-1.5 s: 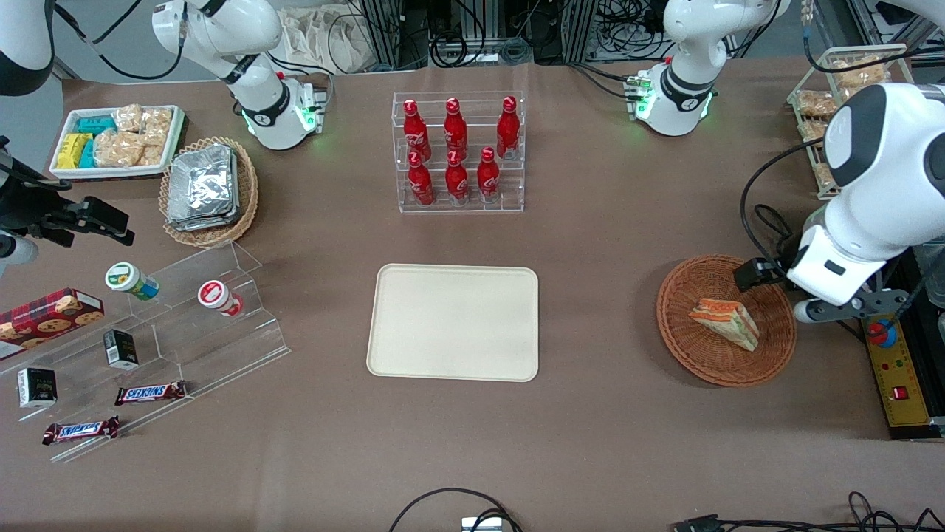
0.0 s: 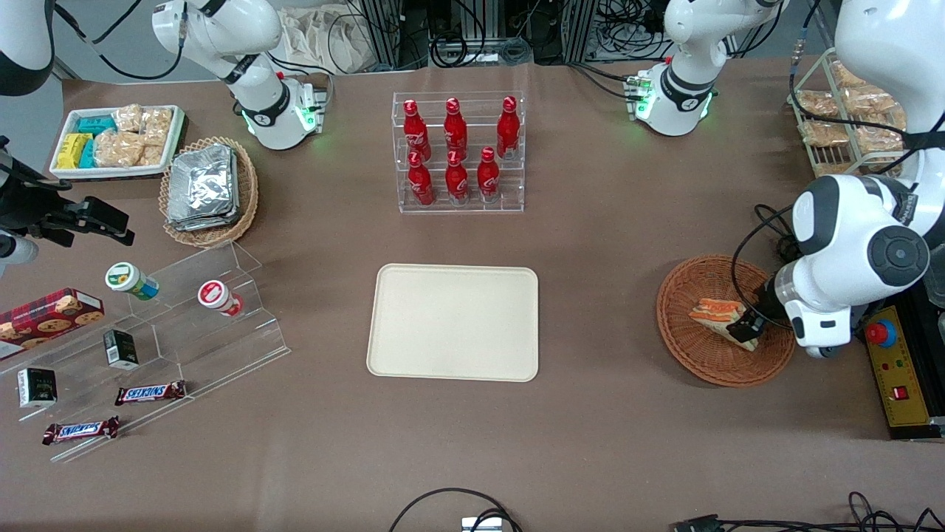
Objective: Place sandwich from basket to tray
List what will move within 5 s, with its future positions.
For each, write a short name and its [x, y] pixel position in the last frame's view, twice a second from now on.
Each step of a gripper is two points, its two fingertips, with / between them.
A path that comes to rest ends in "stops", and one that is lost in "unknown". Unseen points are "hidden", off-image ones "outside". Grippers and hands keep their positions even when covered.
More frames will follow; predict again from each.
wrapped triangular sandwich: [727, 321] [727, 321] [727, 321] [727, 321] [733, 313] [714, 305] [632, 289] [556, 300] [515, 310] stops
gripper: [733, 329]/[757, 295] [734, 334]/[754, 298] [728, 331]/[747, 296] [720, 328]/[736, 296] [734, 317]/[741, 304] [727, 308]/[733, 301] [636, 287]/[644, 281] [545, 297]/[553, 295] [511, 297]/[519, 298] [509, 303]/[523, 305] [510, 312]/[551, 316]

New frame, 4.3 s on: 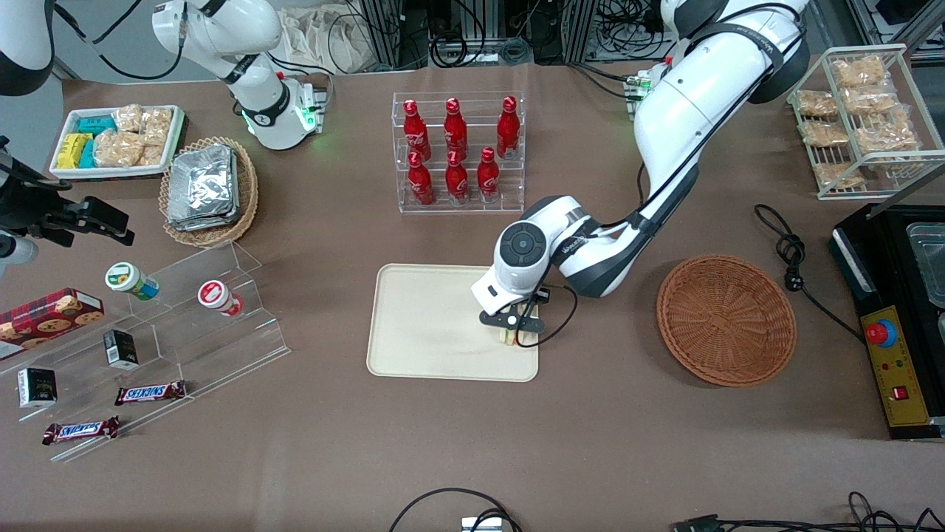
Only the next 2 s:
gripper: [512, 302]/[520, 303] [503, 306]/[534, 310] [546, 305]/[589, 306] [619, 265]/[666, 259] [635, 250]/[686, 248]

